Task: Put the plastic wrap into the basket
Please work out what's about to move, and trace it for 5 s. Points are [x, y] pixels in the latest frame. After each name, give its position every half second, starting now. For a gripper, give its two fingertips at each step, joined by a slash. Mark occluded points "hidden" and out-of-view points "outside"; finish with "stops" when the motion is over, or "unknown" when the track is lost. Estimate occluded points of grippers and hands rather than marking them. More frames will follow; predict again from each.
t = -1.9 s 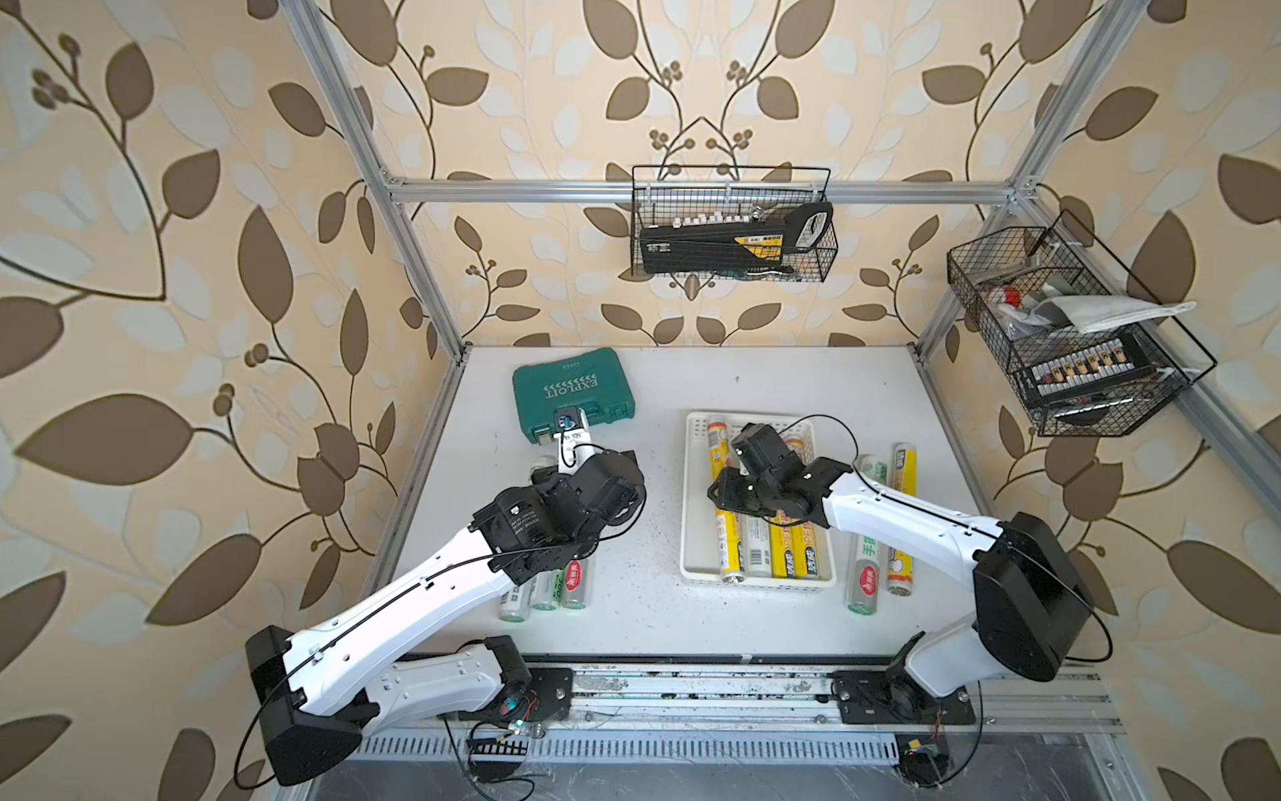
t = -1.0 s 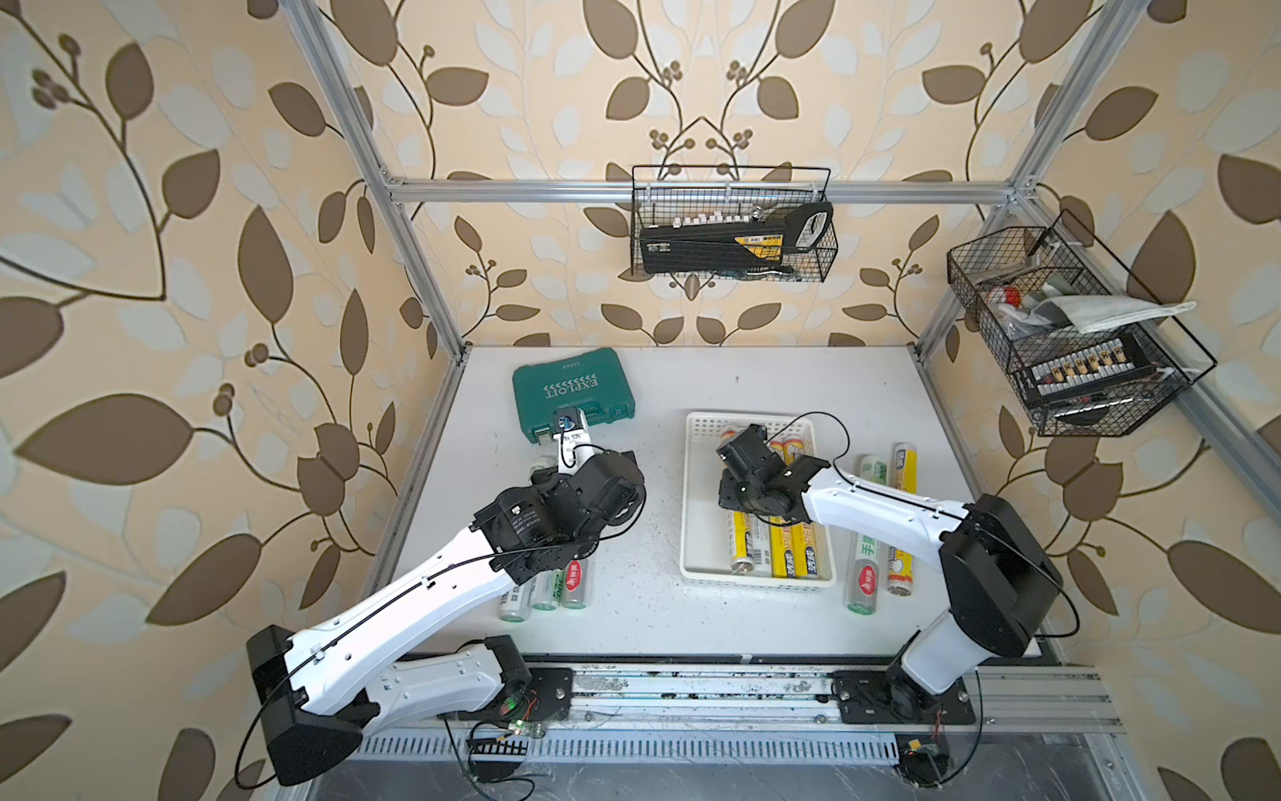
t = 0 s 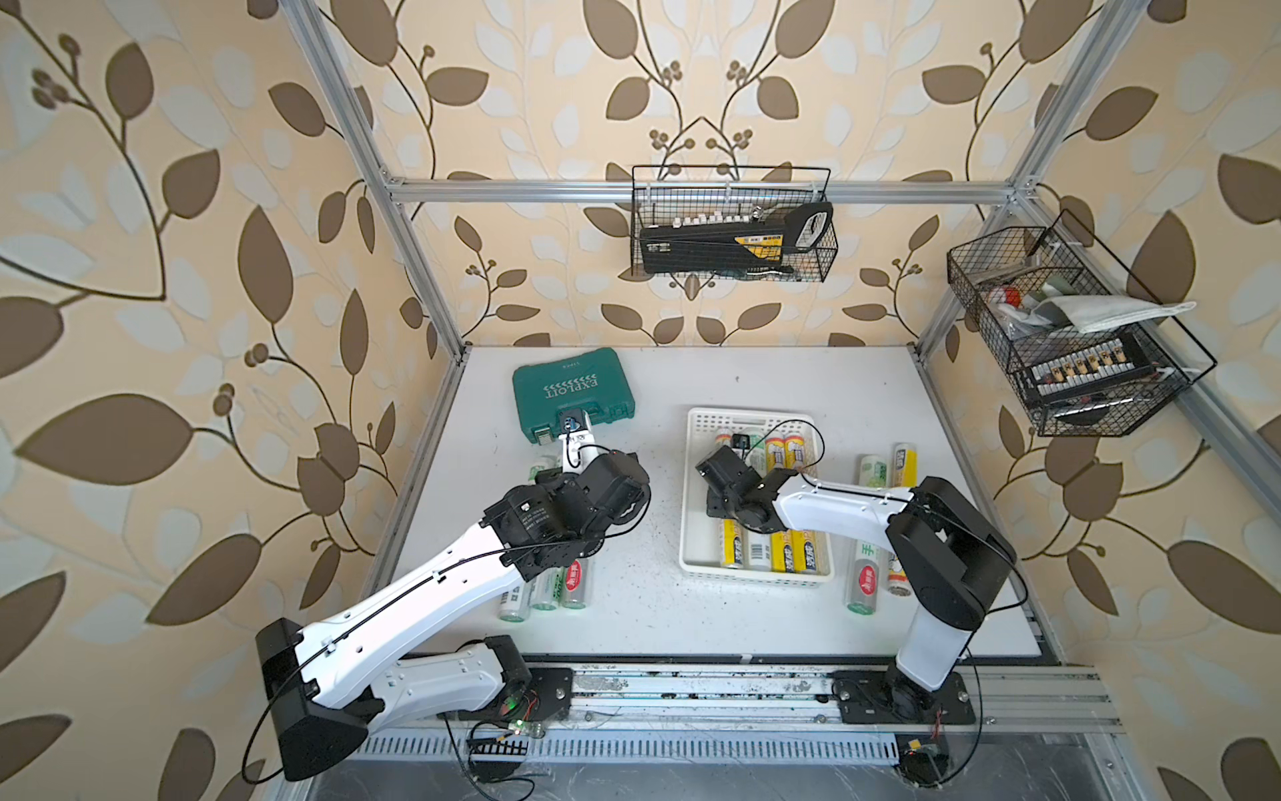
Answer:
green plastic wrap roll with red label: [580, 531] [580, 531] [580, 531] [580, 531] [580, 531] [580, 531] [586, 531] [599, 530] [609, 526] [615, 514] [649, 485]
robot's left gripper: [566, 471]/[626, 460] [562, 471]/[621, 458] [541, 477]/[599, 461] [544, 509]/[597, 495] [550, 518]/[602, 504] [562, 524]/[612, 512] [575, 534]/[622, 523] [587, 534]/[628, 524] [596, 532]/[629, 525] [600, 532]/[625, 527] [635, 480]/[662, 477]
robot's right gripper: [717, 496]/[737, 498] [717, 495]/[744, 497] [729, 468]/[758, 470] [746, 477]/[776, 476] [754, 490]/[785, 488] [755, 495]/[786, 493] [756, 497]/[787, 495] [756, 497]/[787, 495] [759, 498]/[791, 495] [772, 495]/[807, 493] [794, 492]/[830, 493]

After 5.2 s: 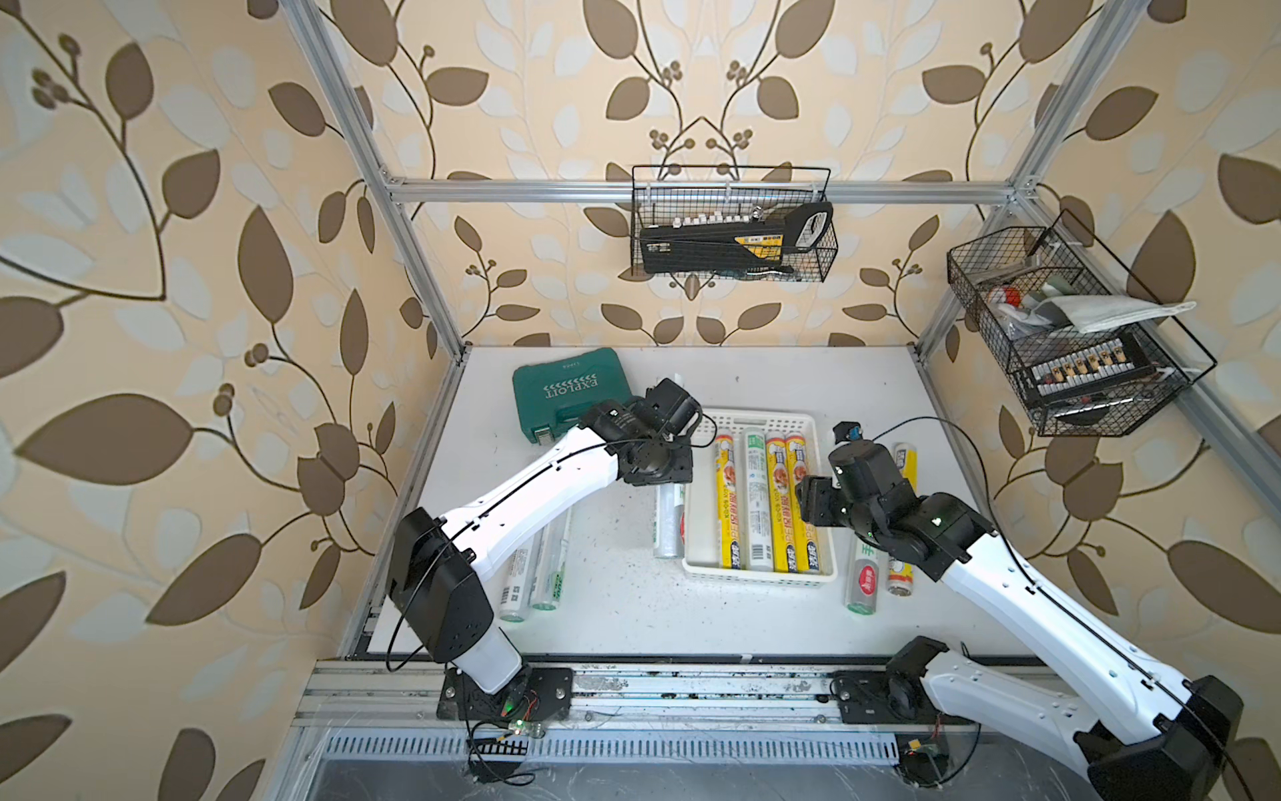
green plastic wrap roll with red label: [670, 469] [693, 471] [710, 483] [713, 491] stops
robot's left gripper: [657, 470]/[685, 468] [682, 470]/[709, 470] [703, 482]/[729, 482] [700, 490]/[726, 490] [702, 497]/[728, 497] [702, 491]/[730, 491] [704, 486]/[733, 487] [667, 458]/[713, 458] [589, 457]/[646, 453] [533, 476]/[590, 464] [528, 477]/[584, 464]
robot's right gripper: [797, 490]/[834, 492] [799, 494]/[835, 496] [802, 498]/[837, 500] [804, 501]/[839, 503] [806, 499]/[842, 502] [809, 498]/[845, 502] [822, 496]/[858, 503] [847, 504]/[887, 518] [856, 504]/[902, 524] [858, 508]/[902, 532] [846, 513]/[885, 536]

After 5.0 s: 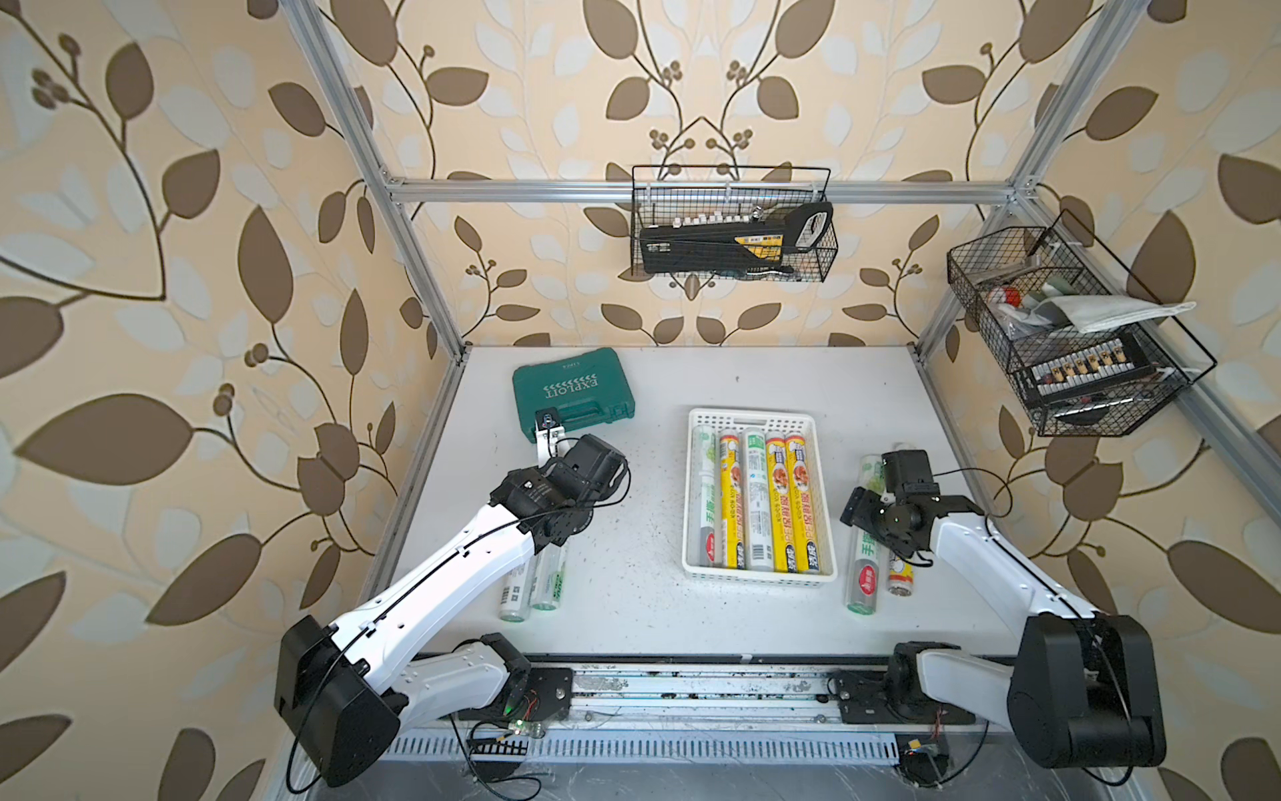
green plastic wrap roll with red label: [867, 533] [861, 532] [857, 529] [849, 527] [856, 507] [828, 488] [799, 487] [792, 493] stops
robot's right gripper: [846, 513]/[885, 536] [837, 516]/[873, 537] [833, 518]/[866, 538] [835, 519]/[858, 532] [851, 506]/[874, 519] [808, 475]/[833, 481] [785, 483]/[810, 488] [778, 484]/[802, 488] [773, 493]/[804, 498] [781, 469]/[817, 476] [794, 491]/[832, 495]

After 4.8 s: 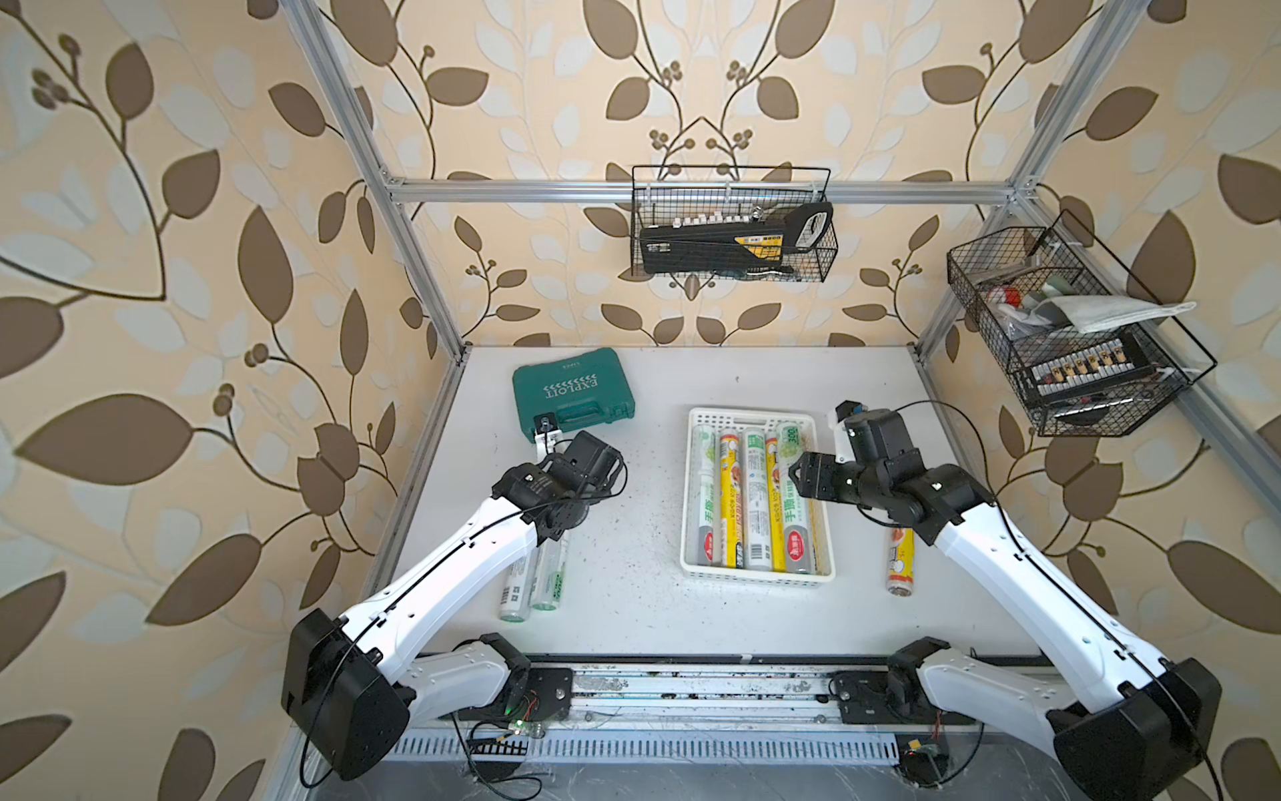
white and green plastic wrap roll: [558, 529] [558, 529] [558, 529] [568, 527] [573, 525] [591, 514] [633, 488] [674, 462] [715, 465] [729, 479] [724, 489]
robot's left gripper: [531, 488]/[587, 473] [529, 511]/[581, 495] [544, 531]/[594, 517] [555, 533]/[604, 521] [560, 531]/[600, 521] [564, 532]/[594, 524] [586, 518]/[612, 514] [659, 454]/[687, 452] [705, 465]/[732, 465] [720, 479]/[746, 479] [714, 489]/[740, 490]
robot's right gripper: [791, 472]/[828, 477] [798, 497]/[837, 500] [802, 506]/[841, 508] stops

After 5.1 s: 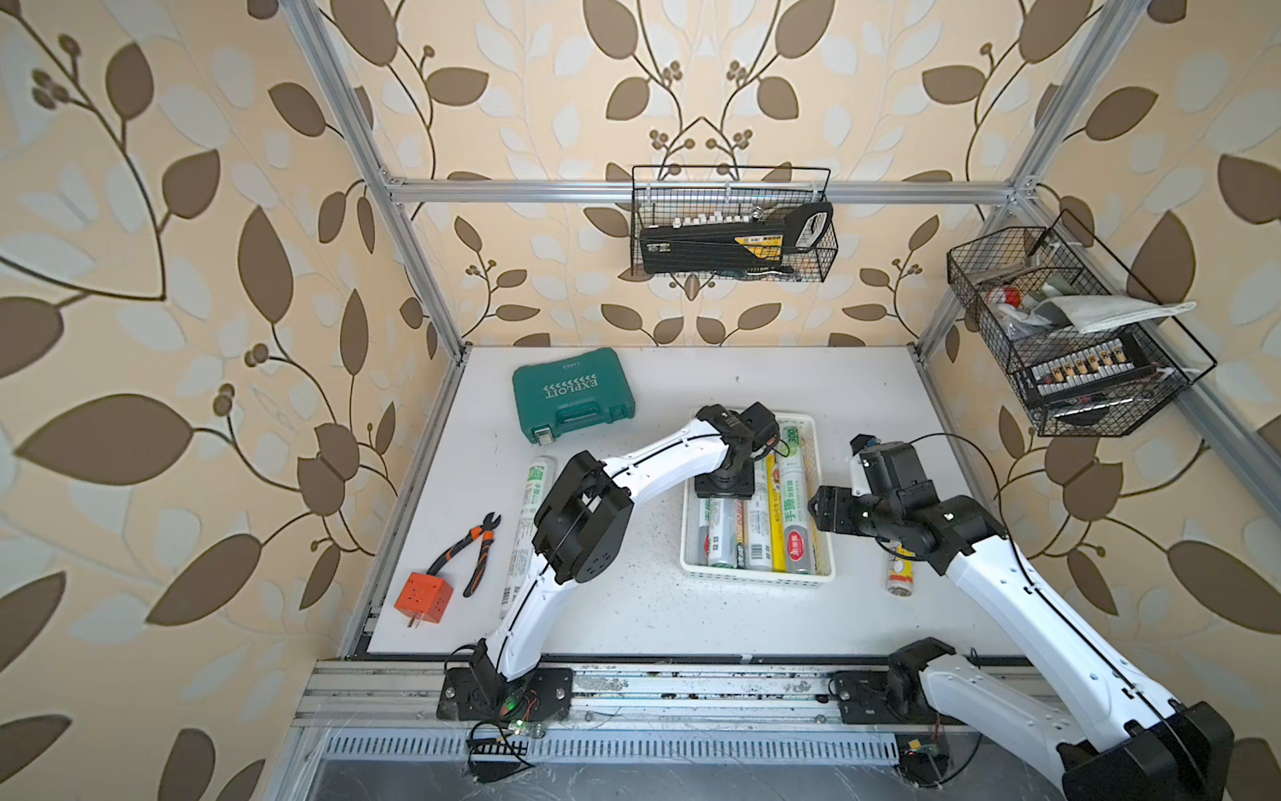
yellow plastic wrap roll: [903, 519] [903, 519] [903, 519] [907, 520] [911, 520] [907, 518] [890, 515] [872, 512] [868, 511] [865, 500] [830, 475]
robot's left gripper: [712, 492]/[738, 493] [702, 490]/[739, 492] [653, 466]/[708, 468] [588, 468]/[645, 465] stops
robot's right gripper: [810, 506]/[850, 511] [814, 505]/[854, 511] [827, 499]/[869, 509] [856, 498]/[898, 517] [872, 495]/[916, 515] [881, 493]/[920, 513] [869, 494]/[900, 510] [852, 496]/[882, 509] [853, 502]/[877, 511] [853, 494]/[873, 502] [829, 456]/[847, 463]

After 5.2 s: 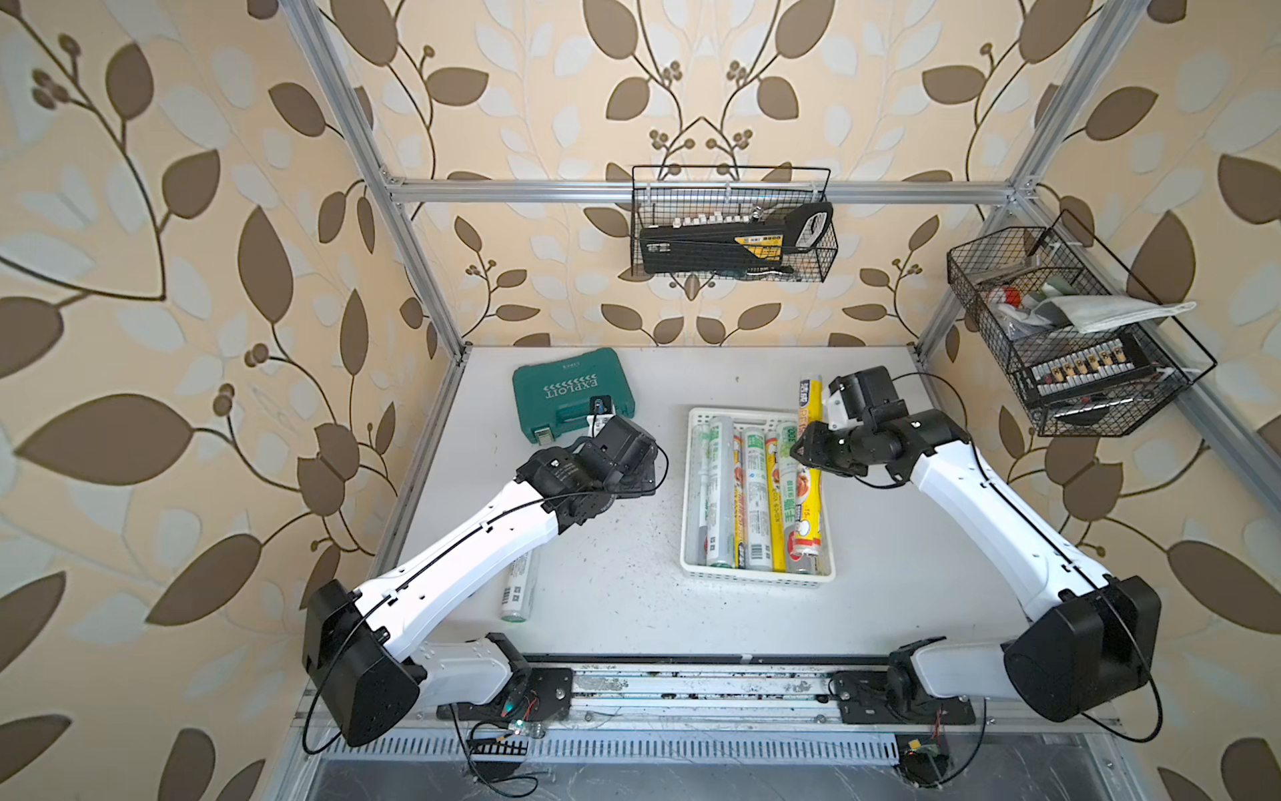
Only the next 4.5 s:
yellow plastic wrap roll: [809, 467] [780, 481] [769, 488] stops
robot's left gripper: [585, 469]/[642, 466] [585, 469]/[642, 466] [584, 471]/[641, 468] [581, 471]/[638, 468] [576, 469]/[634, 464] [553, 470]/[610, 461] [512, 496]/[567, 478] [502, 526]/[550, 499] [510, 545]/[556, 517] [529, 545]/[575, 522]
robot's right gripper: [794, 452]/[813, 458] [754, 471]/[774, 475] [757, 475]/[777, 478] [754, 482]/[780, 484] [758, 474]/[785, 476] [757, 459]/[787, 462] [765, 449]/[806, 452] [805, 447]/[852, 454] stops

